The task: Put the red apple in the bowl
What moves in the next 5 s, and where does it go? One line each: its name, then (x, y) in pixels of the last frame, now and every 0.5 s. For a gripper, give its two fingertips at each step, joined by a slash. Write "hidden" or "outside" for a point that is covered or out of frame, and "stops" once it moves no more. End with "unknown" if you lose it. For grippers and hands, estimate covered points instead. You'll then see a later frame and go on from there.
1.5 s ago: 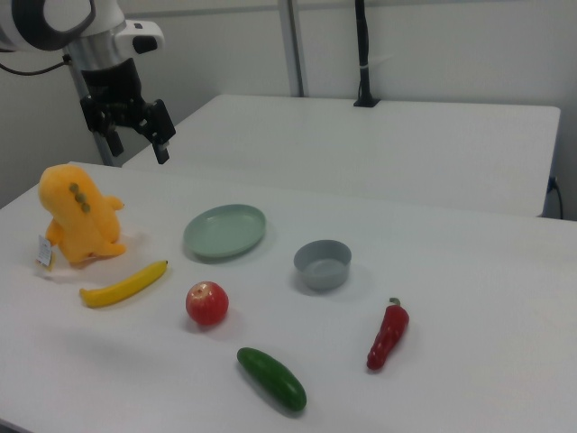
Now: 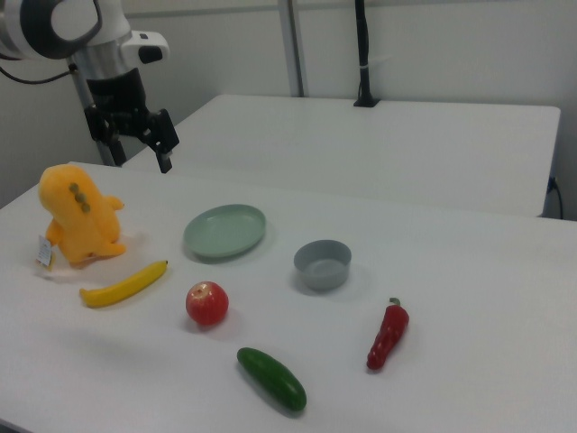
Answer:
red apple: (207, 303) (207, 303) (207, 303) (207, 303) (207, 303) (207, 303) (207, 303) (209, 294) (212, 282) (216, 269) (232, 233)
gripper: (166, 170)/(124, 164) (178, 193)/(137, 186) (198, 218)/(158, 212) (207, 249)/(167, 245) (214, 279)/(175, 274) (220, 292)/(181, 289) (223, 302)/(185, 299) (225, 304)/(190, 304) (225, 303)/(193, 304) (230, 280)/(198, 281) (239, 228)/(207, 227)

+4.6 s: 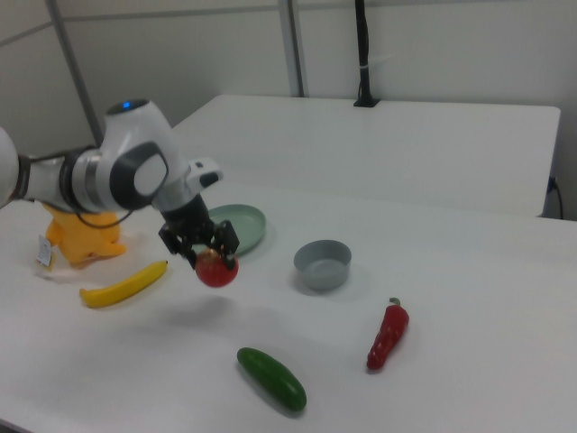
red apple: (216, 266) (237, 222) (271, 207) (309, 217) (312, 237) (314, 244) (318, 250) (322, 257) (325, 260) stops
gripper: (232, 268)/(200, 269) (245, 217)/(213, 215) (296, 202)/(265, 198) (324, 222)/(294, 217) (327, 244)/(297, 238) (328, 248)/(299, 242) (336, 255)/(307, 249) (342, 264)/(313, 257) (343, 263)/(308, 254) (343, 250)/(307, 241) (321, 204)/(286, 193)

